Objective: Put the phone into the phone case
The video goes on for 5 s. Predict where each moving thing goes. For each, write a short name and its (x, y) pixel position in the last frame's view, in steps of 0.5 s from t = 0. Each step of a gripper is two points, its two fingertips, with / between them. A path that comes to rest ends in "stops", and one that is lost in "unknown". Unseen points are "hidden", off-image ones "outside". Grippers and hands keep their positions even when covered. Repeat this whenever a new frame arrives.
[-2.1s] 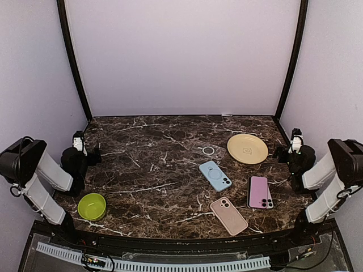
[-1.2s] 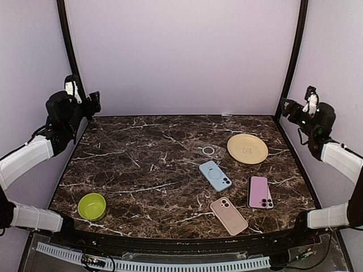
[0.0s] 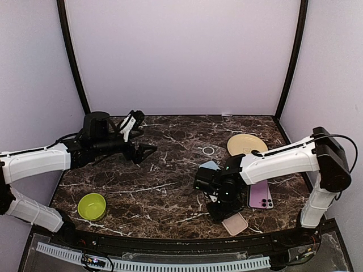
pink phone case: (229, 216) (223, 214) (195, 195) (199, 186) stops
purple phone: (258, 192) (258, 192) (258, 192) (258, 192) (258, 192) (258, 192) (259, 192) (251, 184) (222, 159) (173, 117) (169, 118)
robot's left gripper: (144, 133)/(156, 149) (143, 131)/(156, 148) (143, 131)/(156, 147) (142, 133)/(155, 150) (143, 133)/(156, 150) (144, 134)/(156, 152) (144, 134)/(157, 152) (145, 133)/(157, 151) (151, 137)/(160, 150) (159, 124)/(166, 132) (160, 120)/(162, 121)
robot's right gripper: (215, 222)/(225, 217) (215, 219)/(215, 219) (184, 195)/(184, 195) (193, 181)/(210, 177) (247, 183)/(270, 182) (249, 187)/(268, 188) (251, 187)/(267, 188) (247, 182)/(263, 182) (210, 148)/(227, 147) (159, 109)/(179, 107) (156, 110)/(175, 108)

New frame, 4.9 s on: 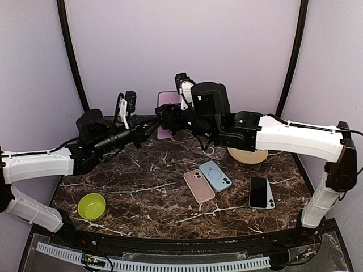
purple phone: (168, 115) (169, 125) (176, 149) (177, 160) (175, 159) (176, 158) (201, 161) (191, 147) (188, 141) (185, 139) (184, 139)
robot's left gripper: (160, 120)/(162, 121) (161, 124)/(163, 125) (164, 152)/(164, 155) (169, 161)/(169, 163) (169, 159)/(169, 161) (169, 158)/(169, 162) (161, 135)/(169, 155) (161, 128)/(170, 132) (171, 133)/(174, 134) (173, 131)/(174, 131) (171, 131)/(172, 131)
robot's right gripper: (156, 110)/(175, 108) (158, 114)/(182, 109) (185, 134)/(204, 125) (171, 161)/(190, 153) (171, 170)/(186, 164) (173, 170)/(187, 164) (196, 172)/(211, 167) (185, 163)/(200, 153) (182, 158)/(197, 146) (179, 157)/(197, 144) (173, 146)/(192, 136)

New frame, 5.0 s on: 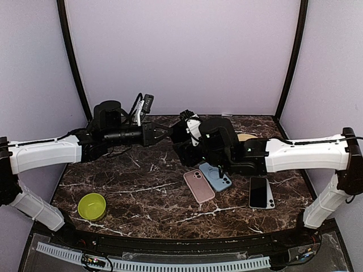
purple phone: (184, 139) (185, 141) (189, 149) (198, 176) (200, 181) (200, 184) (200, 186) stops
robot's left gripper: (171, 131)/(172, 131) (171, 133)/(172, 133) (169, 136)/(177, 137) (158, 143)/(173, 149) (155, 143)/(170, 148) stops
robot's right gripper: (173, 147)/(192, 136) (173, 147)/(192, 137) (178, 152)/(195, 144) (186, 177)/(203, 172) (190, 180)/(207, 175) (189, 183)/(205, 178) (190, 185)/(206, 180) (190, 185)/(208, 180) (191, 189)/(211, 183) (191, 195)/(210, 189) (191, 194)/(208, 188)

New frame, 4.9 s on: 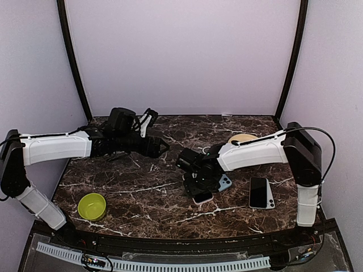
pink phone case: (198, 187) (197, 186) (196, 186) (178, 161) (171, 152) (171, 153) (169, 155) (169, 152) (167, 134) stops
purple phone: (198, 186) (197, 186) (196, 186) (178, 161) (171, 152) (171, 153) (169, 155) (169, 152) (167, 134) stops
robot's left gripper: (153, 142)/(168, 147) (153, 142)/(168, 147) (154, 142)/(169, 147) (160, 140)/(168, 143) (163, 136)/(164, 136) (164, 140)/(164, 140) (161, 141)/(160, 142) (161, 136)/(157, 145) (162, 139)/(159, 149) (162, 142)/(162, 144) (161, 143)/(160, 146)
robot's right gripper: (191, 194)/(208, 188) (190, 191)/(206, 186) (188, 191)/(205, 185) (171, 163)/(188, 155) (161, 157)/(179, 147) (163, 154)/(183, 138) (167, 156)/(171, 146) (167, 152)/(168, 150) (167, 131)/(168, 129) (164, 133)/(166, 125) (172, 147)/(173, 142)

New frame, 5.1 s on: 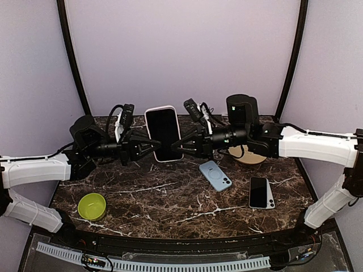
pink phone case: (164, 134) (164, 135) (164, 137) (164, 138) (163, 137) (170, 130) (170, 148) (170, 154) (171, 160) stops
purple phone: (164, 134) (164, 135) (164, 137) (164, 138) (163, 137) (170, 130) (170, 148) (170, 154) (171, 159) stops
robot's left gripper: (161, 143)/(160, 145) (160, 140)/(159, 145) (160, 142)/(160, 144) (160, 143)/(160, 145) (160, 142)/(159, 144) (153, 130)/(159, 139) (133, 130)/(149, 135) (133, 131)/(148, 135) (133, 133)/(148, 136) stops
robot's right gripper: (172, 148)/(173, 145) (173, 148)/(173, 147) (172, 144)/(172, 136) (167, 122)/(167, 121) (170, 144)/(171, 141) (174, 137)/(175, 136) (173, 151)/(174, 151) (170, 160)/(174, 162) (181, 147)/(193, 148) (187, 146)/(198, 144) (191, 152)/(191, 152)

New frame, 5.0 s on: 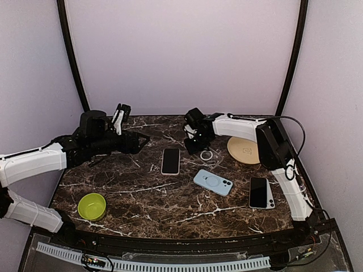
clear phone case with white ring: (206, 155) (203, 151) (187, 205) (188, 211) (187, 210) (186, 205) (183, 203) stops
black-screen phone with silver rim: (258, 193) (258, 193) (258, 193) (258, 193) (258, 193) (258, 193) (258, 193) (258, 193) (258, 192) (255, 191) (250, 188)
robot's left gripper: (134, 135)/(149, 139) (133, 135)/(148, 139) (131, 139)/(146, 143) (135, 141)/(146, 145) (167, 188)/(168, 191) (168, 203)/(168, 204) (169, 208)/(169, 210) (167, 175)/(173, 188) (162, 167)/(170, 180) (162, 168)/(170, 181) (165, 186)/(169, 198)
robot's right gripper: (191, 152)/(191, 152) (180, 152)/(180, 152) (166, 212)/(166, 212) (173, 218)/(176, 209) (206, 227)/(206, 227) (202, 204)/(202, 204) (197, 193)/(197, 193) (237, 174)/(259, 175) (247, 186)/(267, 187) (248, 185)/(263, 186) (242, 181)/(258, 181)

